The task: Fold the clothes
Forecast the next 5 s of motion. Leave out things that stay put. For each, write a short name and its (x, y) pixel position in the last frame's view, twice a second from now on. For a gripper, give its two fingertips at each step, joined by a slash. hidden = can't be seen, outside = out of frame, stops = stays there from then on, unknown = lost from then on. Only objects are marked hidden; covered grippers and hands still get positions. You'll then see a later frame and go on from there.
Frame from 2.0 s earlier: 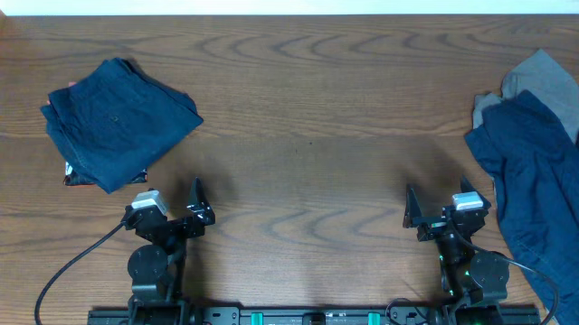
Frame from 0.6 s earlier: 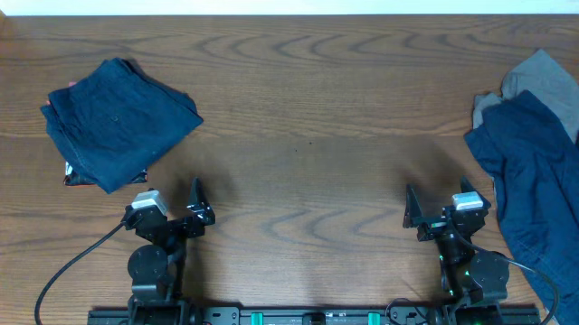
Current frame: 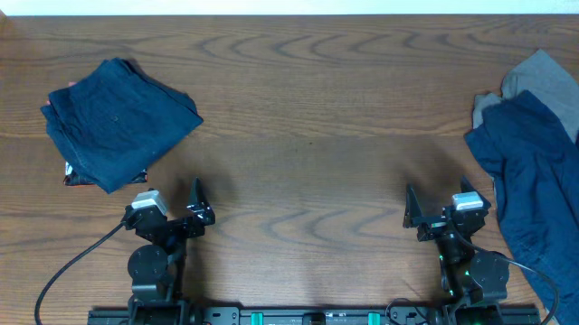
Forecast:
navy blue shorts: (539, 188) (539, 188) (539, 188) (539, 188) (539, 188) (543, 184) (541, 180) (527, 183) (530, 186) (529, 184) (494, 167)
gray shorts: (537, 149) (537, 149) (537, 149) (537, 149) (537, 149) (537, 149) (537, 149) (537, 149) (537, 149) (533, 148) (514, 144)
robot's left gripper: (156, 190)/(196, 180) (154, 195)/(196, 182) (149, 176)/(194, 160) stops
robot's right gripper: (408, 185)/(458, 178) (418, 181)/(469, 177) (438, 158)/(488, 160) (458, 155)/(490, 158) (472, 146)/(479, 147) (486, 152)/(486, 152) (491, 62)/(491, 62) (429, 118)/(458, 118) (442, 154)/(471, 156) (476, 160)/(476, 160) (508, 62)/(508, 62)

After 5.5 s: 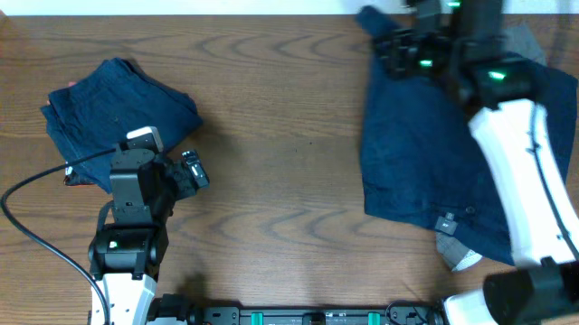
navy blue shorts: (462, 151) (462, 153) (462, 153) (463, 154) (465, 153) (460, 144) (391, 130) (354, 122) (344, 121) (335, 120) (320, 120)
gray shorts: (496, 141) (490, 139) (489, 138) (489, 138) (489, 138) (483, 137) (444, 127) (418, 122) (409, 124) (402, 127) (385, 134)
robot's left gripper: (151, 168)/(195, 152) (175, 161)/(215, 147) (282, 174)/(316, 171) (348, 193)/(380, 197) (378, 205)/(380, 205) (398, 140)/(398, 140) (260, 66)/(260, 65) (201, 84)/(218, 67) (265, 200)/(296, 182) (299, 209)/(300, 209) (219, 157)/(219, 157)
robot's right gripper: (365, 46)/(378, 43) (426, 89)/(476, 97) (494, 122)/(544, 144) (497, 127)/(548, 151) (497, 129)/(547, 152) (500, 131)/(551, 154) (500, 133)/(550, 157) (497, 134)/(547, 157) (487, 131)/(536, 151) (486, 130)/(535, 150) (473, 123)/(501, 134)

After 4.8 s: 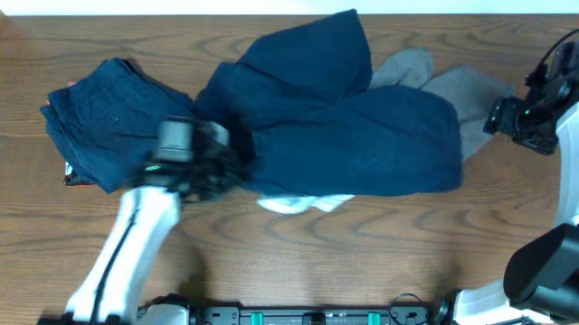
navy blue shorts: (328, 120) (317, 124) (317, 124) (317, 124) (342, 129) (364, 153) (362, 154) (361, 154) (361, 154) (360, 154) (351, 154)
gray shorts: (398, 129) (385, 135) (385, 135) (386, 135) (425, 142) (512, 179) (512, 181) (514, 183) (523, 190) (527, 194) (525, 195)
robot's left gripper: (243, 170)/(244, 170) (219, 162)/(220, 161) (230, 169)/(230, 169) (253, 182)/(254, 182) (264, 183)/(265, 183) (245, 178)/(246, 178) (242, 179)/(243, 178) (242, 179)/(243, 178) (242, 179)/(243, 178) (241, 176)/(241, 175) (235, 174)/(235, 174)
robot's right gripper: (486, 126)/(519, 139) (447, 142)/(480, 157) (443, 144)/(471, 161) (456, 154)/(456, 154) (502, 170)/(502, 170) outside (525, 147)/(548, 165) (477, 181)/(495, 193) (545, 203)/(555, 215) (558, 164)/(577, 185) (448, 182)/(461, 187)

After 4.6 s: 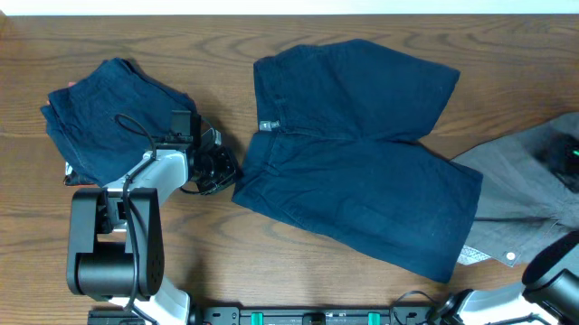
navy blue shorts: (359, 154) (349, 154) (346, 155) (344, 155) (344, 155) (344, 155) (344, 155) (336, 159) (326, 163) (325, 153) (326, 143)
gray shorts: (527, 194) (525, 195) (523, 197) (524, 202) (528, 208) (535, 214) (543, 219) stops
robot's left gripper: (240, 175)/(241, 175) (230, 174)/(231, 173) (227, 174)/(227, 174) (227, 175)/(227, 174) (227, 175)/(227, 174) (227, 175)/(227, 174) (227, 175)/(227, 175) (224, 182)/(232, 175) (214, 203)/(238, 183) (220, 192)/(243, 177) (225, 144)/(237, 138)
robot's right gripper: (531, 151)/(553, 169) (450, 192)/(461, 197) (472, 211)/(499, 235) (484, 225)/(485, 225) (566, 220)/(568, 223) (473, 178)/(480, 183) (494, 232)/(501, 238) (458, 192)/(471, 204) (436, 206)/(452, 220) (422, 190)/(422, 190) (428, 141)/(433, 144)

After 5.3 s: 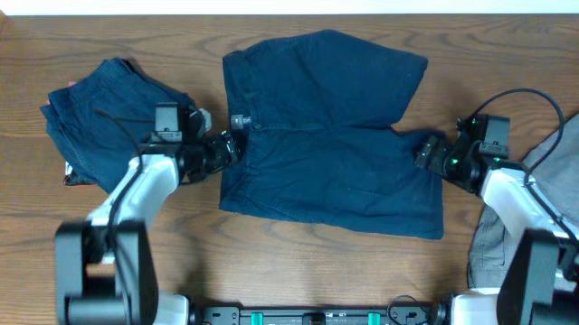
navy blue shorts: (327, 139) (328, 139) (328, 139) (328, 143) (324, 147) (318, 149) (321, 148) (330, 144) (315, 135) (310, 131) (308, 129)
robot's left gripper: (216, 166)/(243, 151) (206, 213)/(232, 186) (224, 206)/(240, 186) (235, 206)/(236, 205) (236, 220)/(236, 219) (235, 224)/(235, 223) (226, 217)/(227, 217) (220, 164)/(221, 164) (203, 111)/(203, 110) (184, 119)/(208, 96) (191, 155)/(218, 132)
robot's right gripper: (417, 153)/(450, 171) (428, 190)/(462, 223) (426, 206)/(455, 244) (419, 226)/(447, 266) (413, 227)/(432, 260) (428, 222)/(428, 222) (468, 175)/(468, 175) (467, 100)/(467, 100) (413, 80)/(413, 80) (374, 67)/(406, 72) (376, 119)/(398, 121)

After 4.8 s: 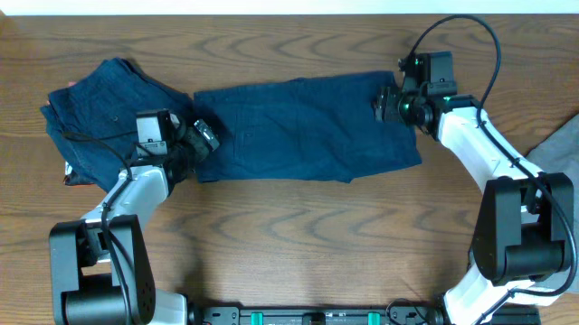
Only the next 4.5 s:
navy blue shorts: (308, 129) (308, 129) (310, 134) (297, 143) (286, 150) (286, 156) (302, 157) (313, 158) stops
robot's left gripper: (191, 158)/(217, 133) (196, 145)/(220, 126) (224, 150)/(224, 149) (215, 143)/(216, 142) (216, 132)/(217, 131) (218, 135)/(218, 135) (274, 138)/(275, 138) (325, 136)/(326, 136) (285, 110)/(304, 106) (262, 119)/(281, 116)
robot's right gripper: (374, 106)/(399, 109) (377, 127)/(399, 129) (374, 125)/(380, 125) (324, 155)/(325, 155) (258, 193)/(260, 191) (335, 146)/(341, 145) (348, 171)/(352, 170) (341, 173)/(348, 172) (389, 141)/(403, 142) (326, 160)/(339, 157)

